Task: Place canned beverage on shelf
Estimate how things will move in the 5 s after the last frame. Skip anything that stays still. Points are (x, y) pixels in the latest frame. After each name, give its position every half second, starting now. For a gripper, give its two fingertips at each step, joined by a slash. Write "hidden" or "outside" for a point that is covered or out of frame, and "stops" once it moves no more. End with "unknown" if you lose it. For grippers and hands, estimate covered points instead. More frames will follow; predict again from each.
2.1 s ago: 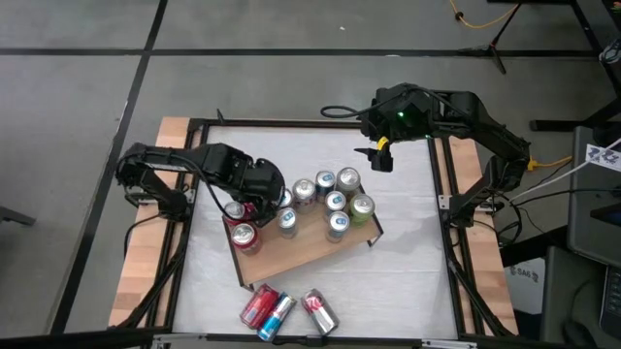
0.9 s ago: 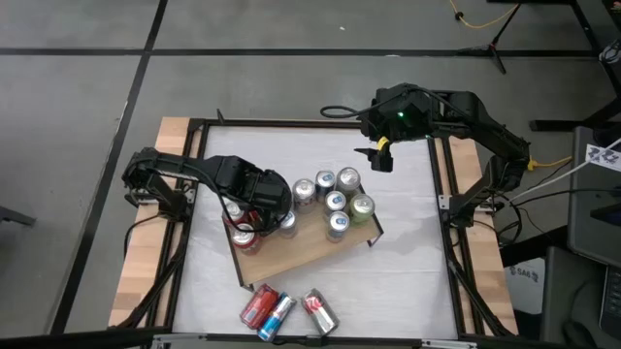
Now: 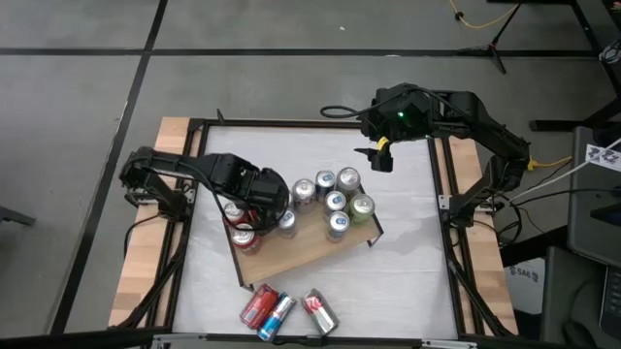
robot's left gripper: (257, 197)/(269, 217) (257, 194)/(269, 214) (252, 184)/(262, 204) (231, 157)/(238, 181) (227, 152)/(233, 178) (230, 157)/(236, 183) stops
robot's right gripper: (354, 149)/(357, 120) (354, 149)/(357, 120) (354, 149)/(357, 120) (349, 163)/(353, 136) (346, 207)/(353, 180) (346, 275)/(352, 245) (334, 330)/(338, 298) (321, 340)/(328, 311) (310, 326)/(324, 302) (313, 321)/(329, 301) (309, 324)/(327, 305)

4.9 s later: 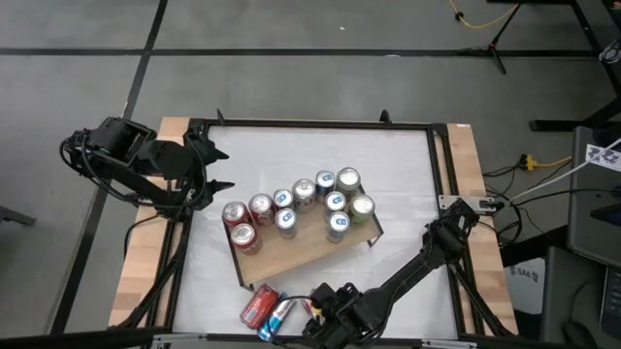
silver Diet Coke can: (320, 311) (320, 311) (320, 311) (318, 310) (317, 308) (312, 297) (303, 284) (284, 271) (263, 251) (257, 245) (257, 248)
robot's left gripper: (230, 159)/(235, 184) (230, 159)/(235, 184) (230, 159)/(235, 184) (230, 159)/(235, 184) (231, 161)/(236, 186) (237, 176)/(237, 202) (241, 192)/(234, 217) (245, 197)/(236, 221) (243, 209)/(241, 226) (246, 221)/(249, 239) (247, 226)/(249, 245)
robot's right gripper: (310, 322)/(328, 303) (309, 322)/(327, 305) (310, 321)/(328, 305) (311, 320)/(326, 307) (307, 320)/(321, 306) (303, 307)/(318, 294) (294, 293)/(310, 278) (271, 282)/(285, 263) (253, 258)/(267, 238) (244, 257)/(258, 237) (243, 261)/(257, 240)

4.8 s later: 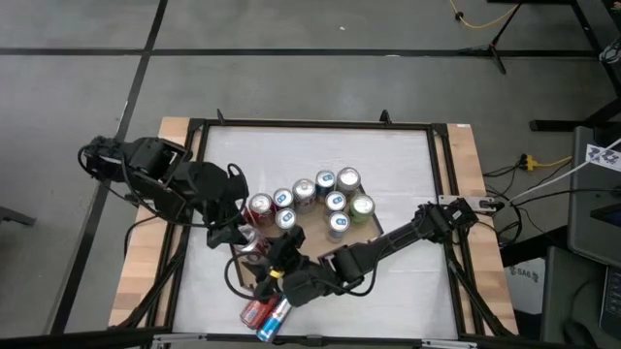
silver Diet Coke can: (257, 247) (256, 248) (256, 248) (254, 249) (254, 249) (254, 249) (253, 251) (251, 252) (250, 252) (250, 254) (251, 261)
robot's left gripper: (246, 226)/(249, 244) (249, 230)/(250, 249) (246, 232)/(248, 252) (247, 241)/(249, 261) (249, 241)/(250, 261) (249, 241)/(250, 262) (252, 239)/(253, 262) (253, 237)/(254, 260) (253, 237)/(253, 260) (252, 238)/(253, 260) (252, 250)/(252, 270)
robot's right gripper: (244, 258)/(258, 237) (243, 261)/(257, 241) (241, 261)/(255, 241) (239, 265)/(252, 243) (239, 264)/(252, 242) (238, 263)/(251, 242) (238, 262)/(251, 241) (238, 263)/(251, 241) (238, 264)/(251, 242) (238, 265)/(251, 243) (239, 269)/(251, 247)

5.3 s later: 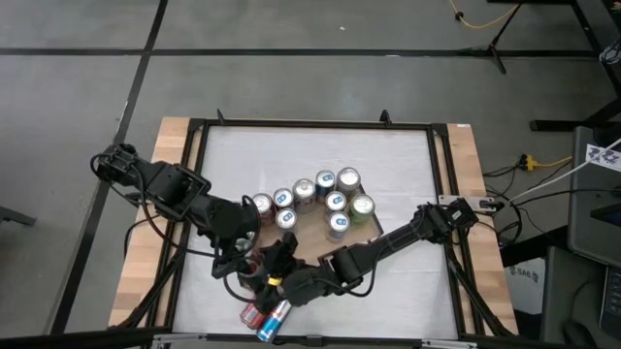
silver Diet Coke can: (251, 266) (252, 269) (257, 267) (264, 264) (278, 257) (303, 226) (317, 213) (304, 230) (283, 255) (275, 253) (275, 251)
robot's left gripper: (252, 250)/(252, 270) (253, 250)/(253, 270) (254, 253)/(253, 273) (260, 253)/(258, 273) (274, 241)/(271, 260) (298, 207)/(296, 224) (311, 200)/(308, 217) (306, 216)/(301, 235) (285, 238)/(278, 260) (276, 239)/(269, 262) (277, 242)/(270, 265)
robot's right gripper: (238, 271)/(251, 248) (239, 280)/(251, 252) (257, 288)/(266, 258) (284, 283)/(291, 253) (313, 265)/(320, 234) (342, 245)/(349, 214) (350, 241)/(357, 210) (348, 242)/(355, 211) (334, 249)/(341, 218) (309, 266)/(317, 236) (295, 275)/(302, 246)

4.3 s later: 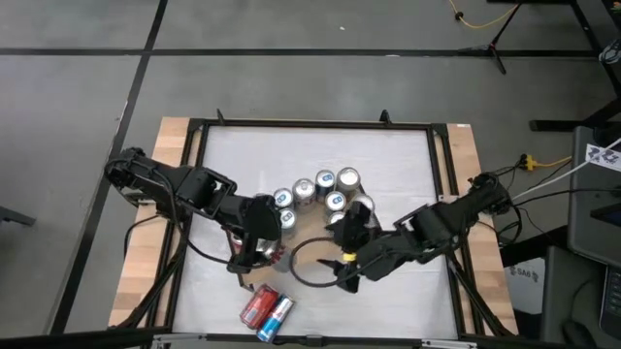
silver Diet Coke can: (276, 254) (275, 252) (275, 250) (275, 248) (275, 248) (275, 248) (274, 247) (274, 245) (274, 245) (273, 243) (269, 233)
robot's left gripper: (278, 239)/(271, 261) (276, 240)/(269, 263) (277, 239)/(271, 262) (277, 237)/(271, 261) (277, 237)/(271, 260) (278, 237)/(272, 260) (279, 233)/(273, 257) (279, 231)/(273, 258) (275, 228)/(268, 255) (265, 219)/(257, 248) (258, 214)/(250, 243)
robot's right gripper: (318, 259)/(326, 229) (299, 272)/(306, 243) (295, 275)/(302, 247) (294, 276)/(302, 247) (290, 281)/(298, 253) (282, 282)/(290, 255) (278, 278)/(289, 252) (278, 278)/(289, 252) (278, 279)/(288, 253) (278, 290)/(285, 263) (268, 271)/(279, 246)

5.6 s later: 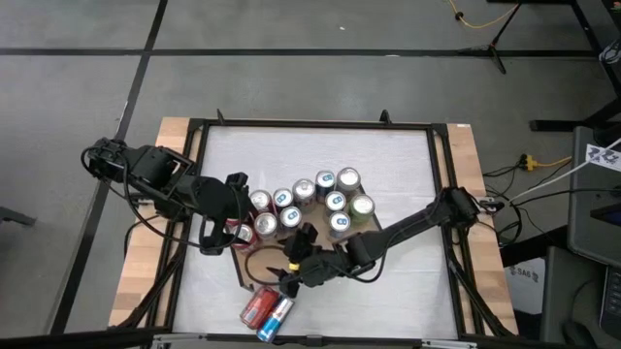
robot's left gripper: (258, 214)/(250, 243) (241, 231)/(234, 259) (220, 255)/(225, 279) (226, 271)/(232, 297) (229, 274)/(236, 300) stops
robot's right gripper: (267, 268)/(278, 244) (270, 288)/(278, 261) (284, 317)/(284, 287) (293, 320)/(286, 291) (292, 325)/(285, 298) (289, 322)/(281, 297) (288, 320)/(280, 296) (293, 319)/(285, 295) (293, 319)/(285, 295) (291, 317)/(283, 294) (289, 316)/(283, 300)

